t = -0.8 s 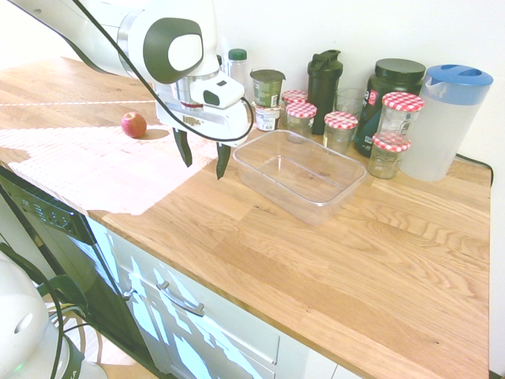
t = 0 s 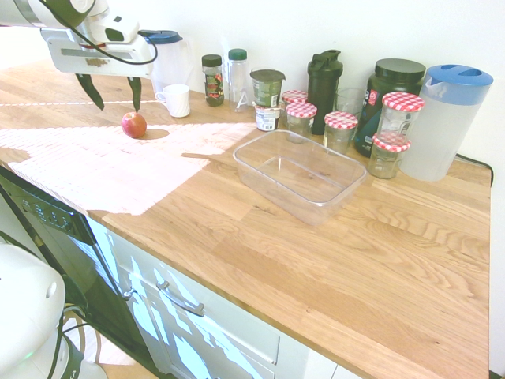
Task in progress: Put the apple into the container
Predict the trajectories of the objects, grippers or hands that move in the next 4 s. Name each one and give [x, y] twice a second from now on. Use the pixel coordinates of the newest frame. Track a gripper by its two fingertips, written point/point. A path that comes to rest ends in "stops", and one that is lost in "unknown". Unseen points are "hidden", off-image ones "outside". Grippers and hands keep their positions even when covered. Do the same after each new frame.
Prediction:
red apple: [134, 125] [134, 125] [134, 125] [133, 124] [156, 99] [232, 104] [278, 131] [278, 150] [278, 170]
gripper: [144, 109]/[111, 107] [142, 112]/[113, 114] [150, 122]/[123, 125] [149, 125]/[126, 128] [158, 99]/[136, 99] [267, 90]/[243, 87] [301, 150]/[277, 143] [303, 166]/[280, 158] [297, 180]/[274, 170]

